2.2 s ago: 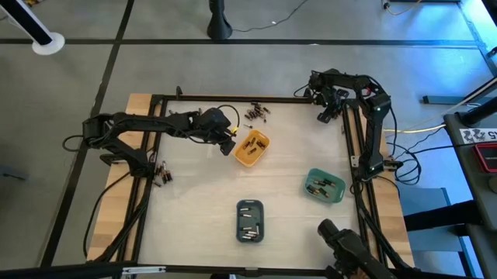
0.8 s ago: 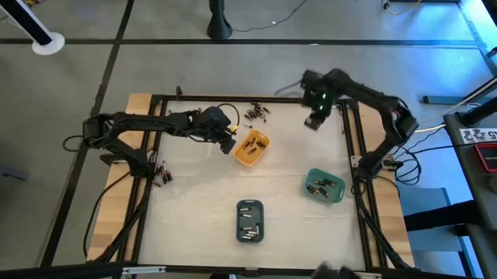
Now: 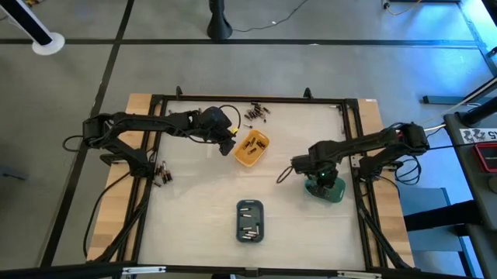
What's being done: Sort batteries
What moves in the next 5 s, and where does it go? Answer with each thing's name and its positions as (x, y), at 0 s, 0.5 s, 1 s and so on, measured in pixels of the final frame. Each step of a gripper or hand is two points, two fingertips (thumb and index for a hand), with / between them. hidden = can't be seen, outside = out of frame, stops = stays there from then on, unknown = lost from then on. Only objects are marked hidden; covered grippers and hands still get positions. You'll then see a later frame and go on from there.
robot's right gripper: (329, 187)/(330, 185) (326, 192)/(328, 187) (318, 163)/(321, 157) (326, 117)/(333, 116) (331, 113)/(336, 111) (336, 113)/(340, 110) (332, 107)/(335, 103) (331, 112)/(334, 107) (331, 112)/(333, 107) (329, 115)/(330, 114) (325, 109)/(325, 109)

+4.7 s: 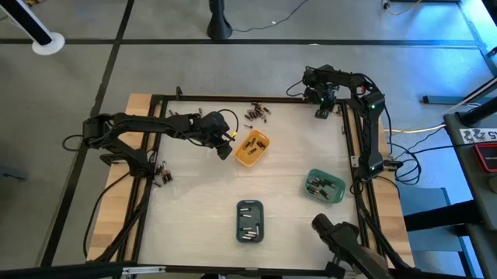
silver battery: (158, 235) (158, 235) (158, 235) (158, 235) (146, 228) hidden hidden hidden hidden hidden hidden
robot's left gripper: (227, 144)/(231, 149) (228, 144)/(231, 149) (229, 152)/(232, 159) (187, 184)/(190, 190) (175, 216)/(179, 222) (155, 225)/(160, 232) (151, 224)/(152, 232) (142, 229)/(142, 238) (144, 229)/(142, 237) (154, 231)/(152, 239) (161, 224)/(159, 237)
robot's right gripper: (330, 113)/(331, 113) (313, 113)/(313, 112) (270, 160)/(270, 160) (275, 163)/(275, 163) (266, 183)/(266, 183) (266, 221)/(266, 221) (269, 231)/(269, 231) (271, 233)/(271, 233) stops

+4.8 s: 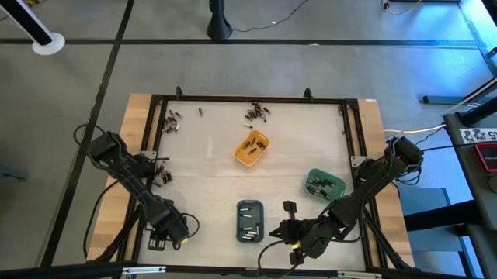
robot's left gripper: (161, 225)/(159, 235) (160, 223)/(158, 239) (146, 217)/(145, 233) (142, 220)/(139, 236) (141, 218)/(139, 234) (141, 220)/(140, 229) (146, 218)/(145, 227) (197, 222)/(198, 231) (250, 212)/(251, 222) (252, 207)/(255, 217) (253, 200)/(257, 212)
robot's right gripper: (270, 235)/(270, 234) (269, 234)/(269, 234) (269, 234)/(269, 234) (269, 234)/(269, 234) (269, 234)/(269, 234) (270, 235)/(270, 235) (270, 235)/(270, 235) (270, 235)/(270, 235) (274, 233)/(274, 232) (300, 172)/(300, 172) (312, 138)/(312, 138)

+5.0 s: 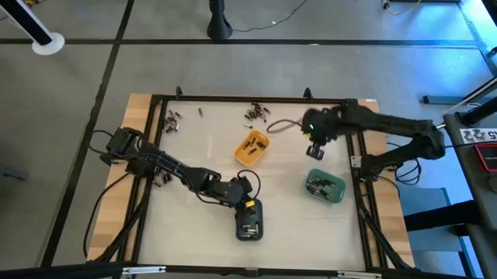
robot's left gripper: (253, 200)/(257, 212) (242, 171)/(246, 182) (239, 167)/(244, 178) stops
robot's right gripper: (312, 138)/(312, 138) (333, 127)/(333, 125) (342, 126)/(344, 114) (351, 130)/(349, 118) (340, 128)/(340, 116) (343, 132)/(342, 120) (345, 136)/(344, 121) (345, 135)/(345, 122) (345, 132)/(345, 125) (344, 129)/(344, 122) (324, 127)/(325, 119)

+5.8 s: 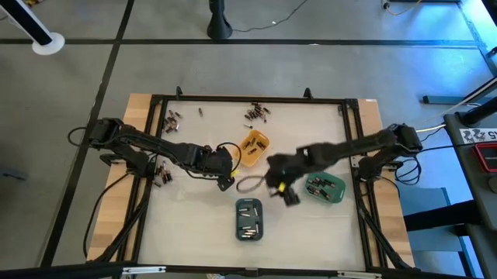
hand on the right: outside outside outside outside outside outside outside (363, 253)/(372, 241) (354, 248)/(363, 235) stops
robot's right gripper: (271, 195)/(267, 185) (254, 216)/(250, 206) (253, 219)/(249, 209) (255, 221)/(249, 207) (259, 211)/(253, 192) (293, 156)/(294, 138) (312, 120)/(323, 110) (326, 111)/(334, 100) (336, 113)/(335, 100) (343, 114)/(342, 101) (341, 118)/(340, 106)

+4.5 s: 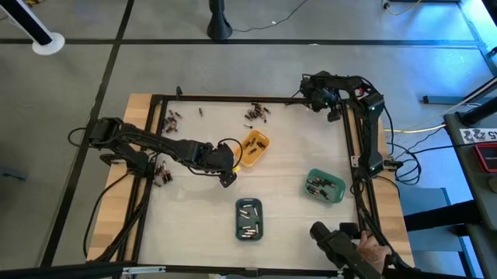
hand on the right: (355, 245)/(364, 231) (351, 246)/(360, 232) (350, 246)/(360, 235) (350, 247)/(360, 238) (351, 250)/(361, 241) (354, 253)/(363, 245) outside outside outside outside outside
robot's right gripper: (343, 114)/(342, 101) (341, 118)/(340, 106) (341, 118)/(339, 107) (341, 119)/(340, 112) (341, 120)/(340, 112) (340, 118)/(340, 110) (318, 123)/(319, 115) (303, 156)/(302, 147) (314, 176)/(313, 165) (321, 185)/(320, 174) (319, 188)/(317, 174)

